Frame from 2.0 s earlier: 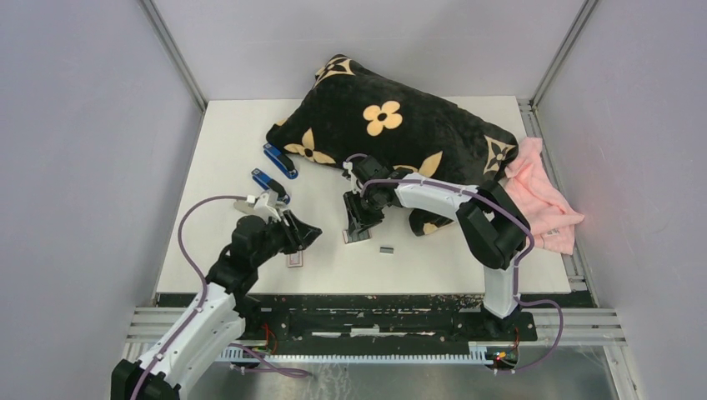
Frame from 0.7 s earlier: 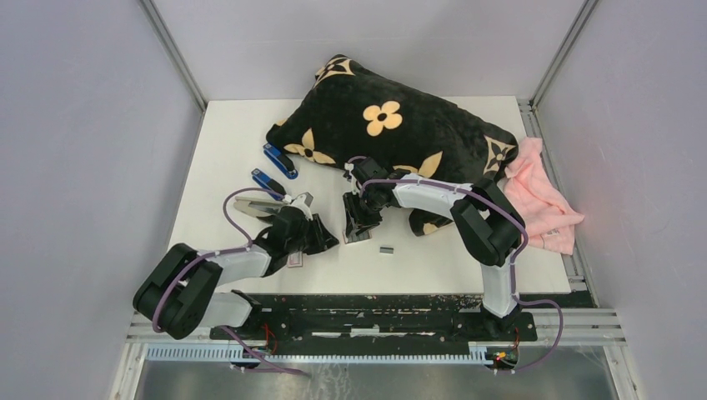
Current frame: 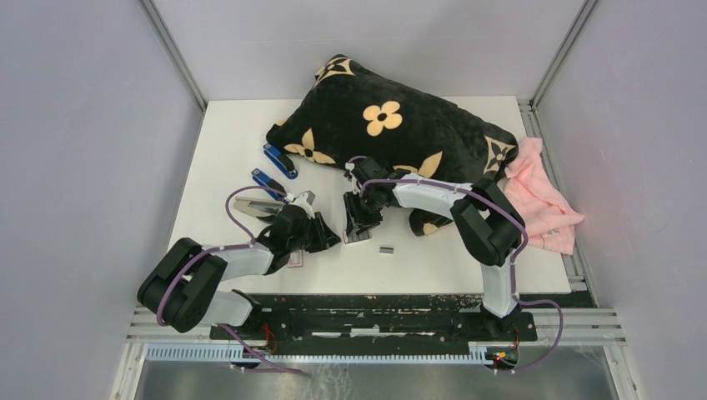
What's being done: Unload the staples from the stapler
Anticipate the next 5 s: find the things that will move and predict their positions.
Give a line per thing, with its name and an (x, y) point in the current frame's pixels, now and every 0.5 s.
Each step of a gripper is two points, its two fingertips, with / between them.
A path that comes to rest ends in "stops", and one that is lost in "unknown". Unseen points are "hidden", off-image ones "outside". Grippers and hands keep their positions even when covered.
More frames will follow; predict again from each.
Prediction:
robot's left gripper: (336, 239)/(340, 239) (337, 239)/(341, 238) (338, 239)/(342, 238) (339, 239)/(343, 238) (339, 239)/(343, 238) (333, 233)/(342, 232) (339, 231)/(349, 236) (358, 244)/(368, 259) (334, 238)/(349, 247) stops
robot's right gripper: (348, 233)/(357, 232) (349, 234)/(358, 233) (348, 235)/(357, 233) (347, 235)/(356, 233) (346, 235)/(355, 234) (349, 218)/(355, 216) (377, 219)/(378, 203) (400, 239)/(396, 211) (390, 251)/(389, 235) (389, 251)/(388, 238) (387, 250)/(386, 241)

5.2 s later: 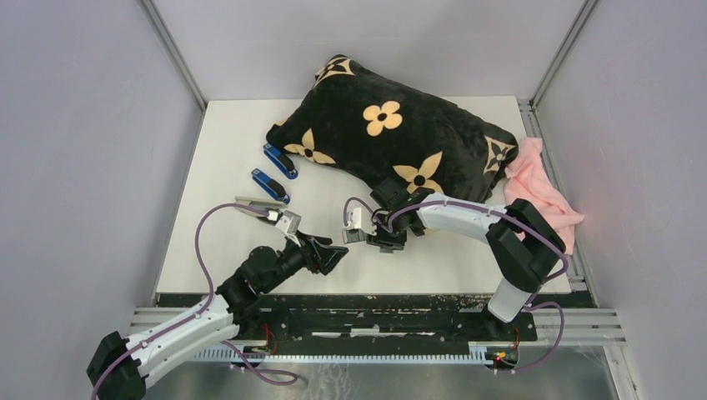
robot's left gripper: (332, 239)/(347, 248) (332, 240)/(347, 248) (333, 241)/(348, 249) (339, 243)/(352, 249) (344, 229)/(354, 223) (355, 226)/(363, 215) (361, 222)/(368, 213) (363, 220)/(367, 215) (363, 222)/(367, 219) (364, 223)/(365, 223) (362, 223)/(363, 223)
robot's right gripper: (387, 250)/(387, 241) (387, 246)/(387, 244) (387, 242)/(387, 242) (381, 234)/(381, 234) (373, 229)/(373, 229) (373, 228)/(373, 228) (370, 229)/(370, 229) (368, 229)/(368, 228) (369, 226)/(369, 226) (369, 227)/(369, 227) (370, 227)/(372, 219)

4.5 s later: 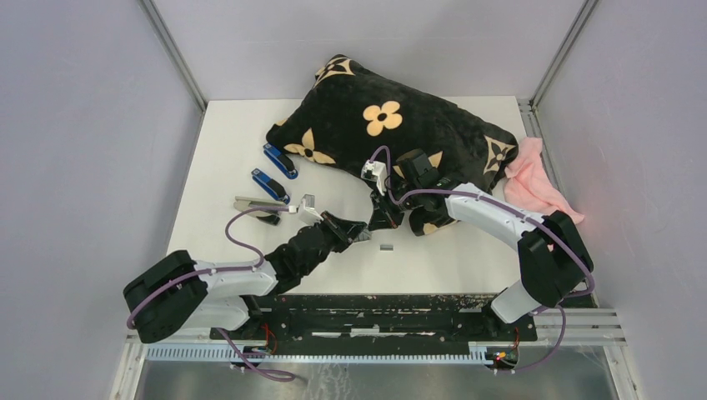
robot's left gripper: (364, 223)/(365, 223) (362, 225)/(363, 224) (362, 227)/(363, 228) (373, 248)/(373, 249) (372, 258)/(371, 260) (372, 261)/(372, 262) (372, 261)/(371, 265) (372, 237)/(367, 271) (305, 192)/(321, 215) (289, 203)/(317, 212) (281, 202)/(309, 209)
robot's right gripper: (368, 227)/(369, 227) (371, 226)/(373, 218) (376, 246)/(367, 234) (380, 268)/(365, 256) (376, 273)/(366, 265) (374, 274)/(367, 269) (371, 274)/(368, 272) (369, 272)/(366, 270) (373, 248)/(372, 246) (404, 227)/(406, 224) (409, 234)/(410, 230)

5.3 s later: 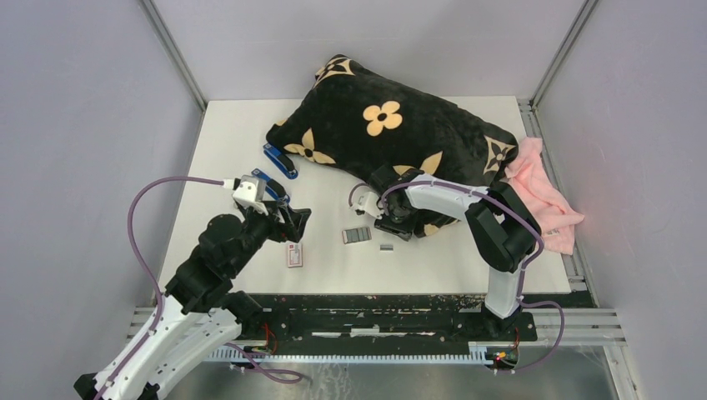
robot's left gripper: (281, 202)/(309, 208) (281, 201)/(309, 208) (282, 201)/(309, 208) (283, 201)/(310, 208) (298, 206)/(320, 212) (317, 231)/(325, 229) (335, 217)/(337, 217) (349, 225)/(350, 225) (345, 234)/(346, 234) (323, 229)/(329, 229) (321, 244)/(328, 243)
robot's right gripper: (406, 238)/(409, 229) (402, 236)/(406, 226) (398, 237)/(401, 229) (396, 237)/(398, 231) (395, 231)/(395, 230) (378, 224)/(379, 223) (369, 225)/(370, 224) (367, 221)/(368, 221) (362, 230)/(363, 229) stops

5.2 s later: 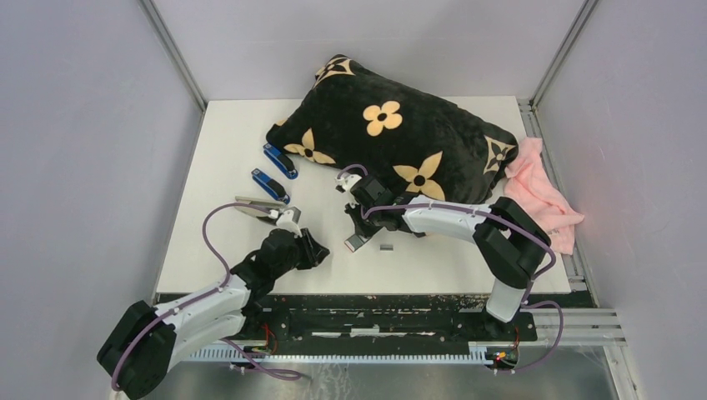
robot's left gripper: (323, 251)/(328, 250) (324, 250)/(329, 250) (327, 254)/(332, 253) (331, 254)/(335, 253) (332, 256)/(337, 255) (335, 256)/(339, 255) (335, 256)/(339, 256) (334, 257)/(338, 256) (334, 257)/(338, 257) (333, 257)/(338, 256) (334, 246)/(345, 247)

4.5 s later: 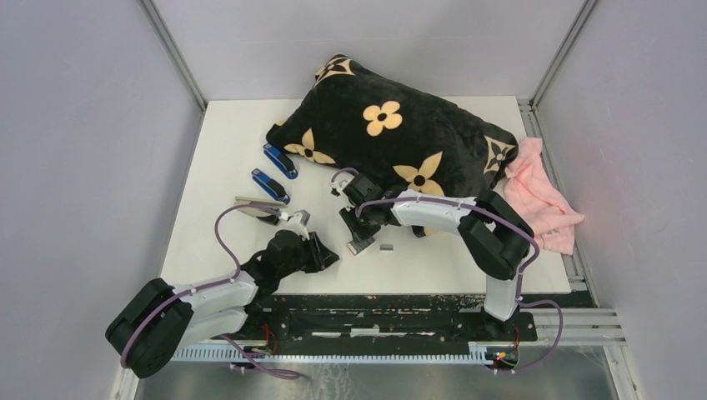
robot's left gripper: (334, 257)/(338, 256) (334, 247)/(343, 248) (342, 235)/(355, 245) (371, 227)/(381, 249) (372, 227)/(382, 253) (375, 232)/(383, 260) (387, 231)/(391, 255) (382, 234)/(386, 251) (385, 242)/(387, 252) (387, 246)/(388, 250) (387, 250)/(387, 253)
robot's right gripper: (355, 240)/(360, 236) (356, 235)/(359, 231) (391, 189)/(394, 182) (411, 202)/(413, 183) (412, 212)/(412, 192) (413, 215)/(412, 195) stops

